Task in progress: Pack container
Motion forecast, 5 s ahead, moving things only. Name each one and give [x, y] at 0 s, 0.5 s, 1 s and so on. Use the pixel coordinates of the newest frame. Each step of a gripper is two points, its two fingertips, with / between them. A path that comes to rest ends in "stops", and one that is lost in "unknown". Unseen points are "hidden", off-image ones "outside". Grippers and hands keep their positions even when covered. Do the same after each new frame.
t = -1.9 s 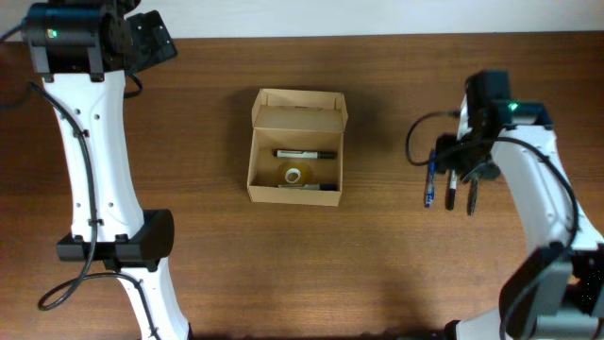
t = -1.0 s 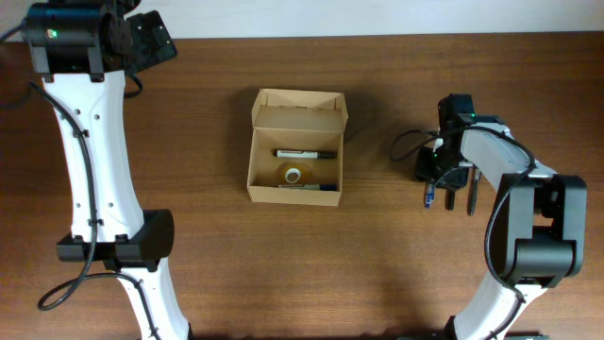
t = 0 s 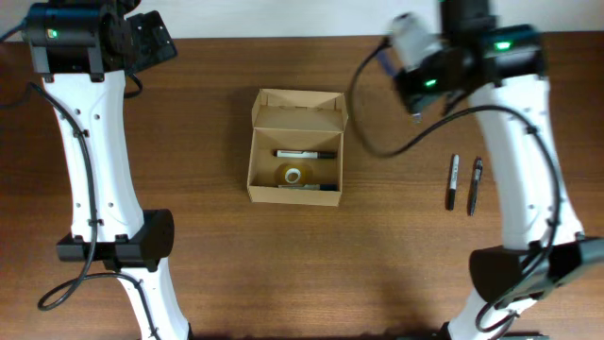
blue pen: [398, 86] [293, 143] [289, 172] stops
grey marker with black cap: [452, 182] [452, 182] [452, 182] [452, 182] [452, 182] [452, 182] [452, 182] [448, 174] [416, 116] [329, 118] [283, 165]
robot's right gripper: [398, 86]/[398, 86] [297, 146]/[297, 146] [291, 173]/[291, 173] [296, 176]/[305, 154] [446, 62]/[490, 40] [479, 144]/[506, 150] [441, 179]/[465, 184] [448, 180]/[453, 181] [440, 141]/[440, 141] [326, 122]/[326, 121] [282, 164]/[282, 164]

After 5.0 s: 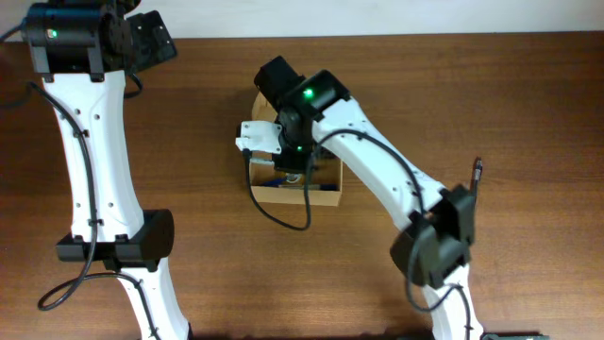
grey marker with black cap: [283, 165] [297, 171] [303, 179] [306, 183] stops
black pen: [475, 186] [475, 186] hidden hidden hidden [475, 186] [475, 186] [474, 174] [440, 118] [317, 128] [300, 165]
robot's right gripper: [282, 164]/[282, 164] [294, 172]/[294, 172] [297, 163]/[303, 148] [419, 57]/[456, 42] [463, 152]/[492, 156] [466, 182]/[493, 188] [467, 192]/[483, 196] [473, 197]/[474, 197] [444, 95]/[444, 95] [306, 135]/[306, 134] [303, 171]/[303, 171]

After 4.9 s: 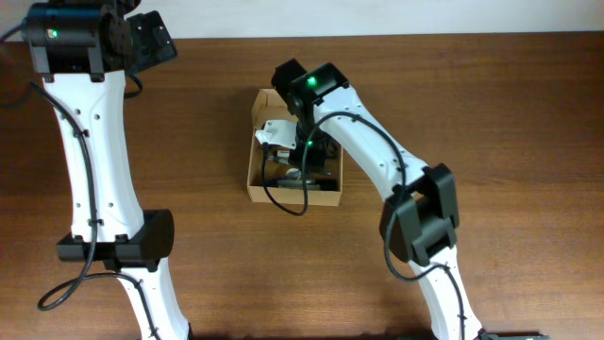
robot's left gripper: [100, 70]/[156, 46] [100, 70]/[156, 46] [100, 70]/[156, 46] [101, 65]/[157, 42] [125, 51]/[153, 39] [200, 79]/[200, 79] [232, 112]/[232, 112] [249, 116]/[249, 116] [269, 106]/[269, 106] [263, 77]/[263, 77] [268, 89]/[268, 89]
robot's right gripper: [304, 167]/[304, 167] [299, 187]/[305, 169] [300, 147]/[312, 124] [422, 57]/[442, 51] [449, 59]/[466, 59] [407, 93]/[407, 93] [377, 119]/[377, 119] [340, 131]/[340, 131] [329, 120]/[329, 120] [333, 98]/[333, 98] [341, 88]/[341, 88]

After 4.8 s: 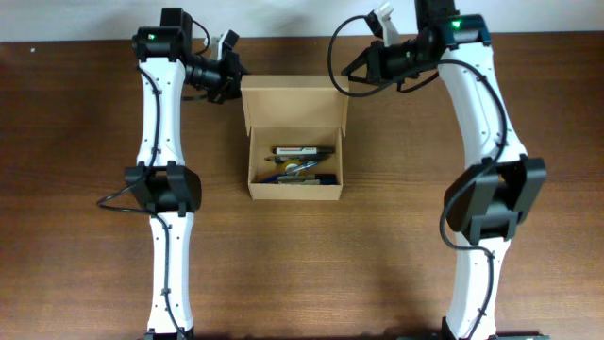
cardboard box with hinged lid: [294, 137] [294, 153] [294, 163] stops
robot's left gripper: [264, 86]/[264, 86] [275, 78]/[275, 78] [256, 61]/[256, 61] [254, 83]/[254, 83] [246, 124]/[246, 124] [256, 160]/[256, 160] [248, 147]/[248, 147] [158, 18]/[173, 19] outside [103, 28]/[172, 29] [106, 43]/[174, 43]
robot's right gripper: [343, 76]/[343, 76] [329, 102]/[329, 102] [345, 98]/[345, 98] [363, 122]/[363, 122] [336, 153]/[336, 153] [331, 181]/[331, 181] [339, 146]/[339, 146] [454, 1]/[454, 1] outside outside [474, 30]/[560, 15]

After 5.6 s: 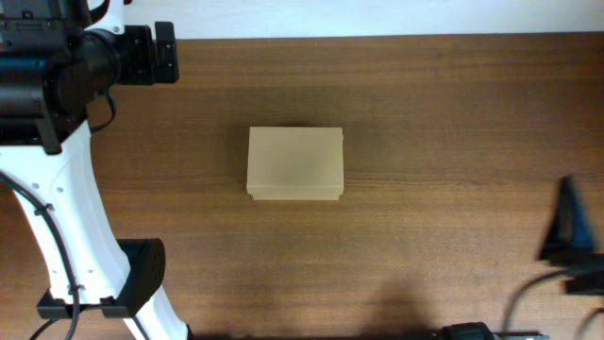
robot's left gripper: [105, 43]/[174, 44] [105, 43]/[173, 44] [105, 43]/[173, 44] [105, 43]/[173, 44] [108, 59]/[175, 60] [82, 170]/[158, 170] [82, 204]/[158, 201] [127, 200]/[188, 198] [142, 205]/[198, 203] [151, 211]/[203, 210] [151, 211]/[203, 210]
robot's right gripper: [558, 170]/outside [458, 209]/[519, 210] [431, 231]/[481, 231] stops

